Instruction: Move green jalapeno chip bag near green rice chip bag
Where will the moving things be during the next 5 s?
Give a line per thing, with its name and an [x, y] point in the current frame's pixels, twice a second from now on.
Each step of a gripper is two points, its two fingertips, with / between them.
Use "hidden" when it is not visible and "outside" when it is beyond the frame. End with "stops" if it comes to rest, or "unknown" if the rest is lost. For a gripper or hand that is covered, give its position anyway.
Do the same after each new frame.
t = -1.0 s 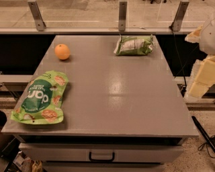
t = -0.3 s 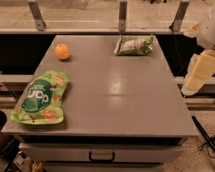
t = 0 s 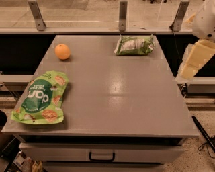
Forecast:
robot gripper with yellow fingers: [180, 82]/[183, 24] [172, 66]/[179, 16] [163, 55]/[174, 14] [152, 48]/[169, 13] [144, 44]/[163, 16] [140, 46]/[158, 20] [136, 49]/[152, 25] [133, 52]/[146, 29] [132, 54]/[143, 33] [132, 52]/[138, 40] [132, 50]/[136, 43]

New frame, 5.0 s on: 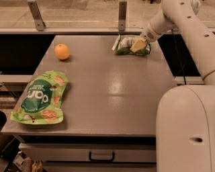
green jalapeno chip bag: [132, 45] [132, 45] [132, 45] [135, 40] [137, 37] [136, 40] [133, 49] [122, 65] [104, 80] [104, 79] [104, 82]
robot gripper with yellow fingers: [132, 50]/[136, 43] [132, 50]/[135, 43] [132, 50]/[135, 43] [135, 44]/[138, 37] [136, 41]/[139, 34] [134, 45]/[138, 37] [132, 54]/[135, 46] [121, 69]/[124, 60] [104, 83]/[108, 73] [104, 83]/[108, 73] [103, 85]/[108, 70]

